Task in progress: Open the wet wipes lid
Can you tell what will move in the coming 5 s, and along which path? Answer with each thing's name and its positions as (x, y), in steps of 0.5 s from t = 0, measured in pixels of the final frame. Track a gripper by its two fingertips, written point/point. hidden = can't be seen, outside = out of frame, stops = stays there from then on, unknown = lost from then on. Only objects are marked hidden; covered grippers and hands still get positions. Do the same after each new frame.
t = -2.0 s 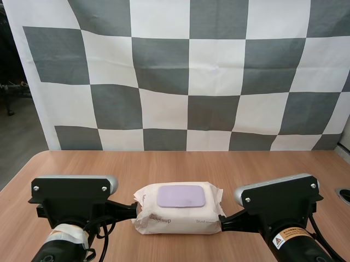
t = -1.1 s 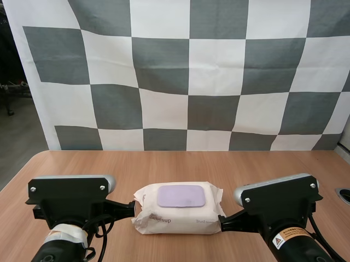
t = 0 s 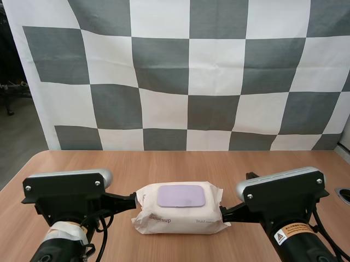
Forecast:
robot's left gripper: (102, 178)/(102, 178) (83, 113)/(83, 113) (57, 29)/(57, 29) (72, 85)/(72, 85) (128, 134)/(128, 134) (128, 191)/(128, 191) (115, 173)/(115, 173) (146, 187)/(146, 187) (130, 208)/(141, 221) (129, 203)/(143, 219) (133, 201)/(146, 217)
robot's right gripper: (252, 178)/(252, 178) (263, 120)/(263, 120) (267, 92)/(267, 92) (256, 147)/(256, 147) (228, 159)/(228, 159) (220, 159)/(220, 159) (221, 158)/(221, 158) (221, 158)/(221, 158) (201, 175)/(207, 163) (186, 193)/(195, 173) (184, 197)/(193, 176)

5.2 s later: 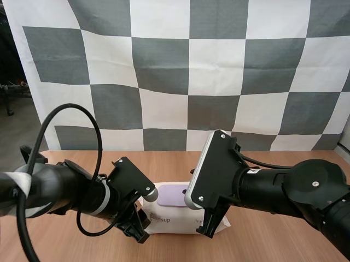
wet wipes pack: (180, 208) (185, 206) (189, 204) (193, 203) (193, 203) (194, 203) (193, 202) stops
purple wipes lid: (181, 195) (185, 193) (190, 190) (193, 188) (193, 188) (194, 188) (192, 187) (190, 181) stops
robot's left gripper: (134, 208)/(147, 225) (140, 203)/(153, 220) (155, 209)/(155, 209) (161, 210)/(162, 211) stops
robot's right gripper: (187, 195)/(195, 174) (187, 199)/(195, 179) (190, 201)/(197, 180) (201, 201)/(207, 182) (201, 203)/(206, 184) (198, 201)/(203, 182) (198, 200)/(202, 187) (199, 189)/(199, 188) (203, 175)/(204, 175) (201, 156)/(201, 156) (200, 172)/(200, 172)

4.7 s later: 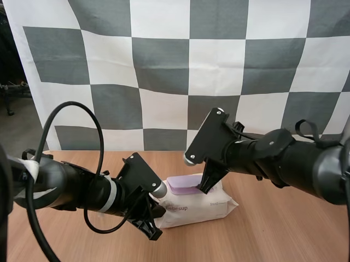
wet wipes pack: (191, 201) (191, 200) (191, 200) (191, 200) (191, 200) (191, 201) (187, 200) (183, 199) stops
purple wipes lid: (190, 181) (189, 181) (189, 181) (189, 176) (189, 171) (189, 165) stops
robot's left gripper: (162, 211)/(162, 212) (161, 210)/(161, 210) (161, 210)/(162, 211) (162, 210)/(162, 211) (162, 210)/(162, 211) (162, 211)/(163, 211) (162, 211)/(163, 212) (143, 190)/(148, 196) (124, 146)/(140, 162) (96, 112)/(121, 127) (42, 75)/(83, 92)
robot's right gripper: (204, 156)/(204, 156) (206, 209)/(206, 209) (211, 206)/(211, 206) (208, 193)/(208, 193) (200, 168)/(200, 168) (194, 161)/(194, 161) (192, 167)/(192, 167) (188, 163)/(190, 159) (191, 132)/(192, 130) (224, 102)/(224, 102) (255, 67)/(255, 67)

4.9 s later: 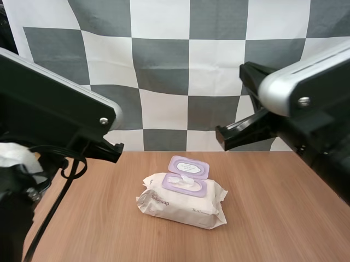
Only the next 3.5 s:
robot's left gripper: (55, 85)/(91, 101) (65, 146)/(94, 156) (63, 180)/(90, 187) (68, 184)/(95, 184) (97, 185)/(121, 187) stops
robot's right gripper: (232, 78)/(233, 78) (251, 126)/(252, 126) (251, 158)/(252, 157) (240, 180)/(241, 180) (241, 188)/(270, 185) (245, 189)/(252, 188) (243, 189)/(243, 189) (261, 176)/(261, 176)

